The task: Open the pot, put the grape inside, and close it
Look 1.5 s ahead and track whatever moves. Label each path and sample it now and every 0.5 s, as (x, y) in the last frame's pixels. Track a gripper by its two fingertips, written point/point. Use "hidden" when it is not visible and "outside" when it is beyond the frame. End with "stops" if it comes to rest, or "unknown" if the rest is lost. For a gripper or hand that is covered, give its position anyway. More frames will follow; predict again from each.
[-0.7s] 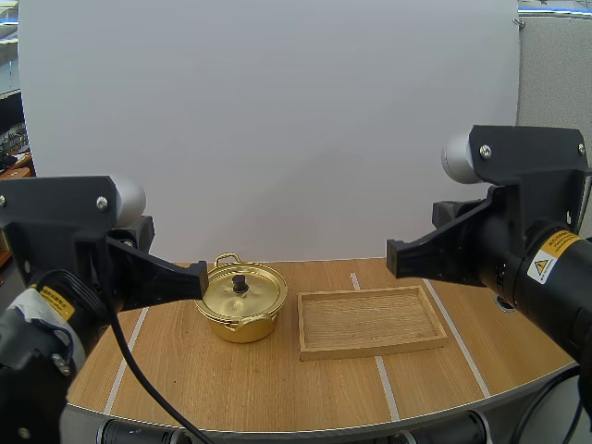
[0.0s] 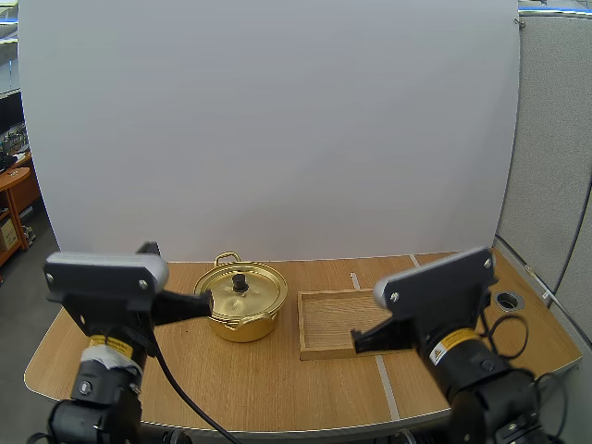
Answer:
left gripper: (208, 304)/(153, 248) (218, 331)/(166, 280) (222, 343)/(170, 293) (226, 356)/(174, 305)
right gripper: (355, 342)/(401, 296) (347, 355)/(394, 306) (346, 361)/(393, 314) (345, 368)/(392, 321)

